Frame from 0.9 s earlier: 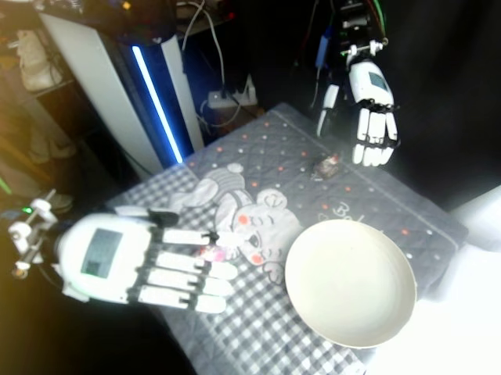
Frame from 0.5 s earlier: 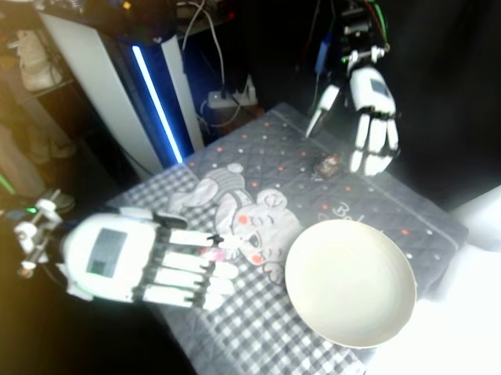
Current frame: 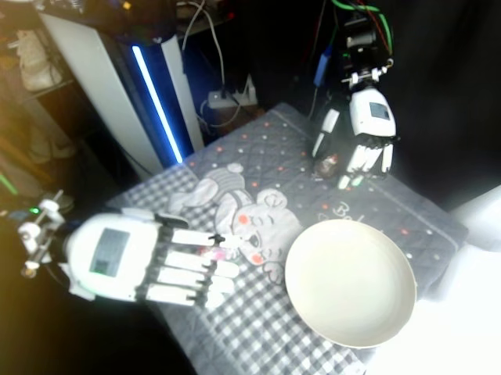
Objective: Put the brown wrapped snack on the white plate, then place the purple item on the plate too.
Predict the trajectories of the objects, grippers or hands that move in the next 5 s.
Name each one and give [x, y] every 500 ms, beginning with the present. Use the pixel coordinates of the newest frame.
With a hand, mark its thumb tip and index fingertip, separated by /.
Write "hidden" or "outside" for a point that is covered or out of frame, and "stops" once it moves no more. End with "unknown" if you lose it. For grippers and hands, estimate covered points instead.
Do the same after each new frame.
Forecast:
brown wrapped snack: [327, 166] [330, 168] [346, 215] [362, 262] [368, 263] [372, 263] [372, 263] [372, 263] [372, 263] hidden [372, 263]
purple wrapped candy: [211, 254] [211, 254] [211, 254] [211, 254] [211, 254] [210, 252] [221, 250] [253, 255] hidden hidden [308, 273]
left robot hand: [189, 225]/[245, 242] [185, 230]/[240, 245] [189, 228]/[243, 245] [193, 226]/[246, 244] [191, 242]/[237, 262] [192, 250]/[227, 269] [208, 249]/[235, 264] [241, 253]/[274, 270] [301, 260]/[344, 284] [330, 227]/[384, 231] [214, 201]/[266, 213]
right robot hand: [314, 156]/[341, 187] [317, 168]/[332, 185] [317, 180]/[355, 219] [317, 193]/[377, 253] [313, 167]/[362, 211] [312, 150]/[354, 185] [312, 150]/[354, 184] [309, 151]/[350, 185] [311, 153]/[351, 187] [311, 141]/[353, 175] [311, 96]/[366, 111]

